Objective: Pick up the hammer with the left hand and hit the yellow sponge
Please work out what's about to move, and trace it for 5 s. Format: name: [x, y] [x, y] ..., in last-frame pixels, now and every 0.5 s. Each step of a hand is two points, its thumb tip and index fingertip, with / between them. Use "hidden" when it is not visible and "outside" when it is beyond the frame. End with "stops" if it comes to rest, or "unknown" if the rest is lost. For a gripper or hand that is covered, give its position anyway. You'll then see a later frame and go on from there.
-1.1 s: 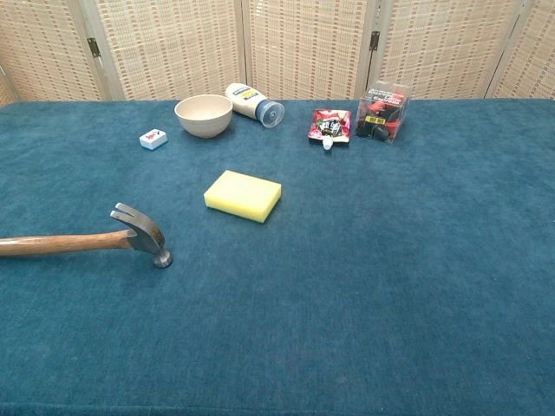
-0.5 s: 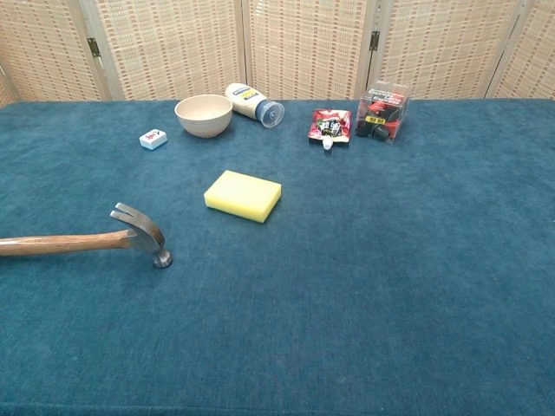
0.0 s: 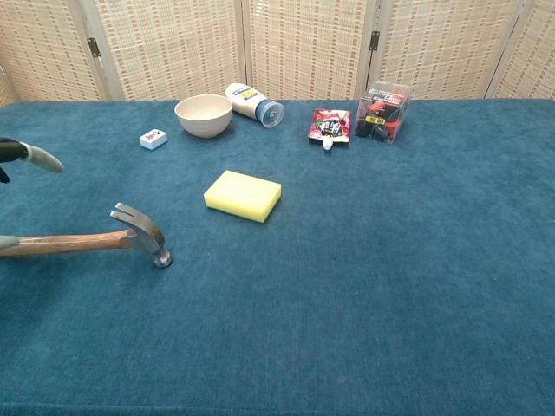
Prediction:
claw hammer with wooden handle: [88, 241] [88, 241] [88, 241] [88, 241] [89, 233] [101, 197] [129, 138] [152, 137] [154, 161] [150, 137] [148, 162]
left five-fingered robot hand: [18, 240]/[63, 169] [76, 267]/[113, 216] [89, 270]/[118, 231] [90, 257]/[113, 234] [89, 241]/[108, 227] [100, 202]/[117, 191] [131, 144]/[149, 132] [168, 144]/[182, 133] [176, 170]/[191, 162] [169, 143]/[182, 133] [171, 170]/[186, 162]

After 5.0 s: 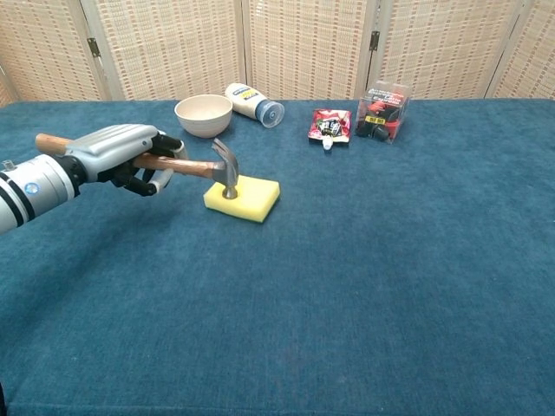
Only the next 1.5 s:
claw hammer with wooden handle: [148, 162] [139, 153] [141, 205] [145, 212]
left five-fingered robot hand: [171, 170]/[186, 162] [153, 159]/[170, 149] [139, 208]/[159, 188] [88, 196]/[115, 120]

